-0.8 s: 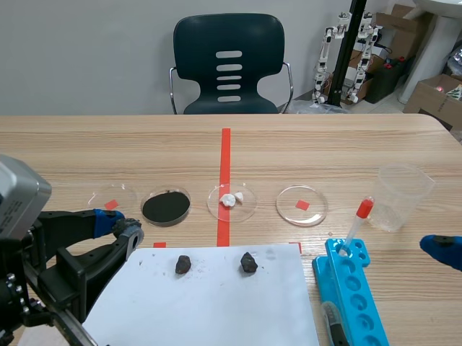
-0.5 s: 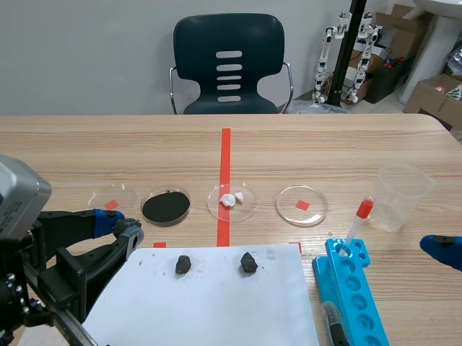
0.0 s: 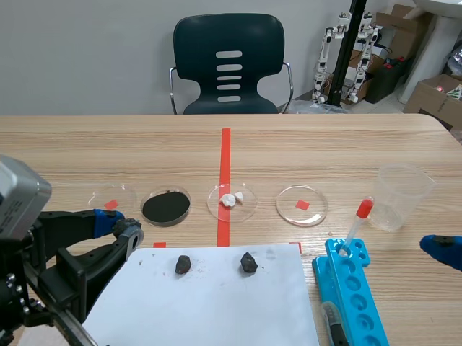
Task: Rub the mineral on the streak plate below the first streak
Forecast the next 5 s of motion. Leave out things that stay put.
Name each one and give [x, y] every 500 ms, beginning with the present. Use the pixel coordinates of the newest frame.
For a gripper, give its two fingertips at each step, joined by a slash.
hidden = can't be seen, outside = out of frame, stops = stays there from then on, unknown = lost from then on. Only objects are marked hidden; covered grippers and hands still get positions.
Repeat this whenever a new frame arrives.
dark gray mineral: [126, 227] [121, 265] hidden hidden hidden hidden hidden hidden hidden hidden hidden
robot's left gripper: [122, 223]/[131, 230] [117, 261]/[126, 267] [48, 330]/[60, 332] outside outside outside outside outside outside outside outside

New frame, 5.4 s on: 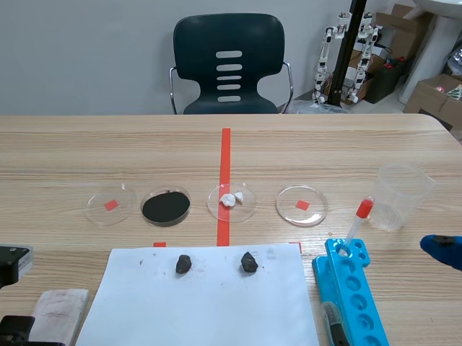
dark gray mineral: hidden hidden hidden hidden [104, 219] [126, 215] stops
robot's left gripper: outside outside [1, 342]/[14, 342] [37, 251]/[48, 252] [96, 215]/[107, 219] [122, 212]/[133, 218] stops

